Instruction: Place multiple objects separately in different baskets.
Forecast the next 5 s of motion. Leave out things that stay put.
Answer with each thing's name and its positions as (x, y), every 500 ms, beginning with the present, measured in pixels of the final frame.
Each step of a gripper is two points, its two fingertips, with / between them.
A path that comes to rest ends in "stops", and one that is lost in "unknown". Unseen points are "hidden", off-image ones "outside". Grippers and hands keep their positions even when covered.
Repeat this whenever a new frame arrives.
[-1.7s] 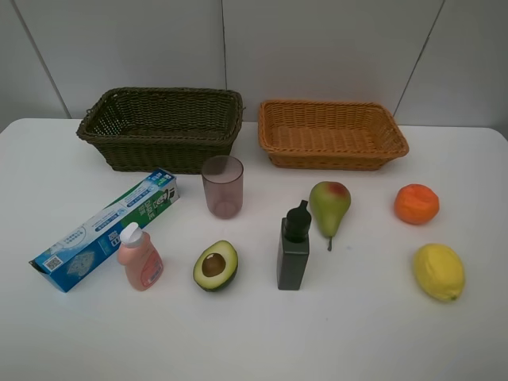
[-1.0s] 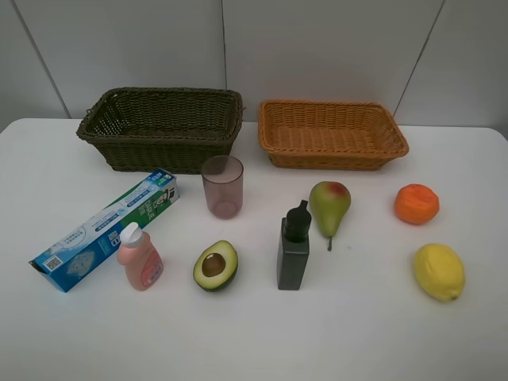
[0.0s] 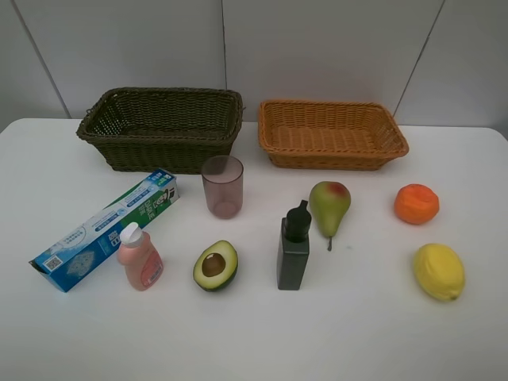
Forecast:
black gripper: outside outside outside outside (491, 233)/(506, 228) (458, 240)/(506, 232) (427, 251)/(498, 242) (415, 266)/(480, 259) (407, 276)/(468, 270) (406, 279)/(467, 273) (416, 279)/(468, 269)

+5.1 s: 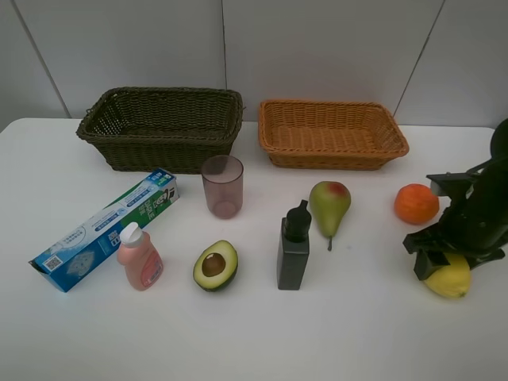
yellow lemon: (446, 271) (440, 245) (434, 218) (429, 173) (417, 92) (388, 84) (370, 120) (365, 121) (356, 124) (344, 126) (346, 127)
black gripper: (420, 279)/(468, 268) (415, 252)/(463, 244) (409, 225)/(457, 219) (404, 180)/(452, 177) (393, 97)/(438, 95) (368, 85)/(406, 87) (354, 120)/(388, 123) (349, 121)/(383, 122) (345, 120)/(382, 123) (342, 117)/(381, 121) (347, 113)/(387, 117)

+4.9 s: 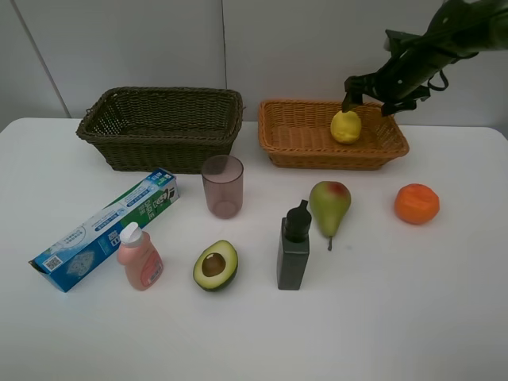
black gripper: (344, 111)/(384, 115) (363, 125)/(402, 125) (379, 142)/(419, 139) (390, 170)/(436, 166) (398, 192)/(447, 187) (394, 198)/(443, 194) (390, 201)/(439, 198) (387, 210)/(438, 206) (389, 213)/(438, 209) (393, 213)/(439, 210) (393, 210)/(439, 207)

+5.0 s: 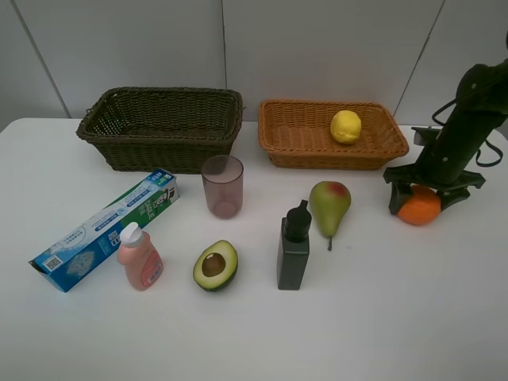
yellow lemon: (346, 127) (346, 127) (346, 127) (346, 127) (346, 127) (346, 127) (346, 127) (338, 125) stops
orange tangerine: (418, 205) (414, 175) (410, 145) (407, 115) (397, 116) (386, 119) (376, 121) (368, 131) (365, 135) (365, 135) hidden
black gripper: (393, 213)/(439, 210) (388, 182)/(436, 181) (384, 152)/(433, 152) (380, 121)/(430, 123) (371, 121)/(418, 124) (363, 122)/(407, 125) (355, 124)/(395, 127) (352, 125)/(395, 131) (352, 122)/(397, 128) (347, 121)/(396, 125) (331, 149)/(385, 152)

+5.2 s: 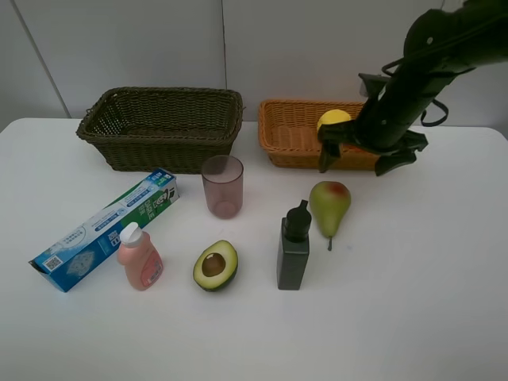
green pear: (330, 208) (330, 208) (330, 208) (330, 208) (332, 208) (337, 200) (342, 189) (341, 139) (339, 104) stops
black gripper: (322, 171)/(378, 175) (302, 193)/(356, 199) (302, 205)/(353, 209) (302, 209)/(352, 213) (307, 209)/(351, 213) (312, 202)/(354, 205) (315, 192)/(359, 195) (314, 139)/(361, 142) (314, 102)/(361, 104) (318, 102)/(360, 104) (322, 102)/(360, 105)

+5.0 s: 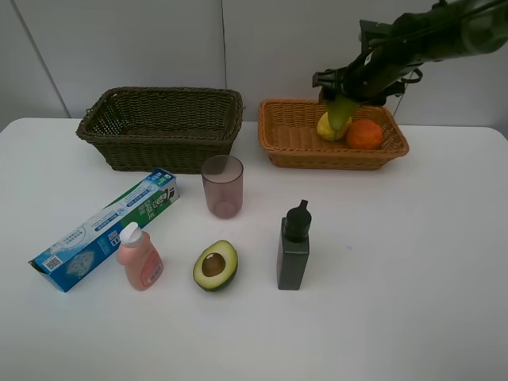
green pear: (341, 106) (344, 114) (349, 124) (353, 127) (358, 131) (360, 133) (360, 133) hidden hidden hidden hidden
black gripper: (321, 102)/(360, 105) (324, 106)/(363, 109) (326, 109)/(371, 113) (329, 105)/(376, 110) (332, 101)/(381, 106) (336, 98)/(389, 104) (337, 110)/(395, 118) (322, 137)/(387, 143) (293, 175)/(365, 177) (275, 215)/(345, 212) (266, 239)/(334, 235)

